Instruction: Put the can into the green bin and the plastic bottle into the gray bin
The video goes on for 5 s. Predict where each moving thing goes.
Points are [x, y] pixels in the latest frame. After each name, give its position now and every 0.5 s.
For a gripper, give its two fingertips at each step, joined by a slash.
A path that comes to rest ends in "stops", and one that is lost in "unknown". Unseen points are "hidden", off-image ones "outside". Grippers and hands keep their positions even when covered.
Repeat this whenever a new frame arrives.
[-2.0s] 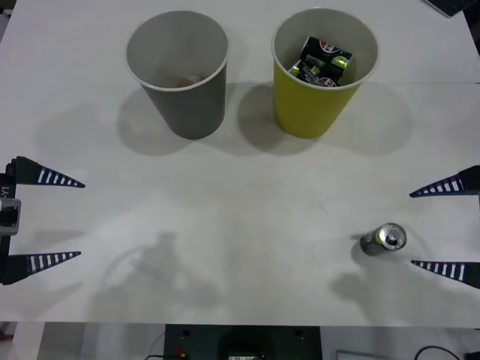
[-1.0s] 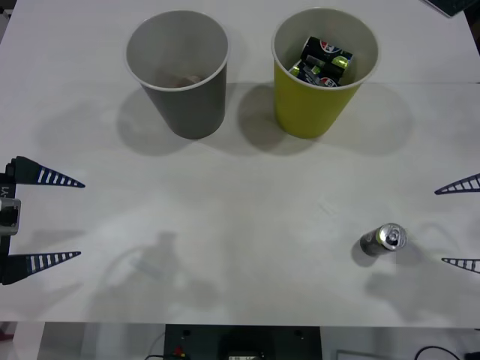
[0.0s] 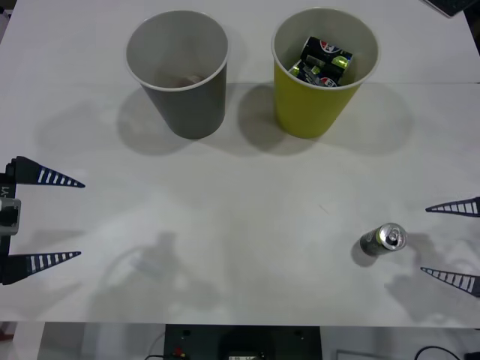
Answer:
black Pepsi can: [383, 240] [383, 240] [383, 240] [383, 240] [383, 240] [383, 241] [383, 242] [385, 241] [392, 237] [398, 230] [400, 216]
robot's right gripper: [425, 267]/[429, 213] [411, 268]/[419, 217] [393, 268]/[404, 220] [378, 267]/[393, 222] [362, 260]/[380, 218] [358, 257]/[375, 219] [365, 241]/[368, 235] [368, 237]/[369, 234] [379, 239]/[380, 235] [382, 231]/[383, 228] [384, 217]/[386, 214]

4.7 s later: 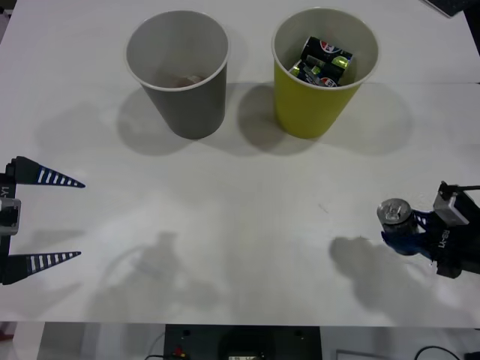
black Pepsi can: [400, 227] [401, 210] [409, 184] [418, 138] [396, 98] [372, 58] [352, 33] [345, 49] [338, 64] [335, 70] [335, 70]
robot's right gripper: [384, 227]/[386, 223] [384, 210]/[387, 207] [392, 185]/[395, 182] [401, 143]/[403, 139] [388, 91]/[391, 88] [359, 52]/[361, 49] [336, 31]/[339, 28] [324, 45]/[347, 19] [351, 46]/[379, 9] [381, 71]/[403, 30] [407, 110]/[419, 62]

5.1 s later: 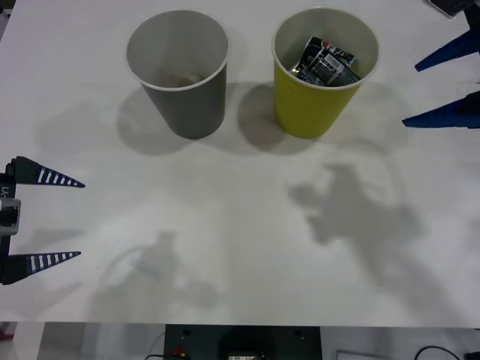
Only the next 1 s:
robot's right gripper: [410, 118]/[420, 68] [427, 176]/[428, 116] [436, 211]/[432, 149]

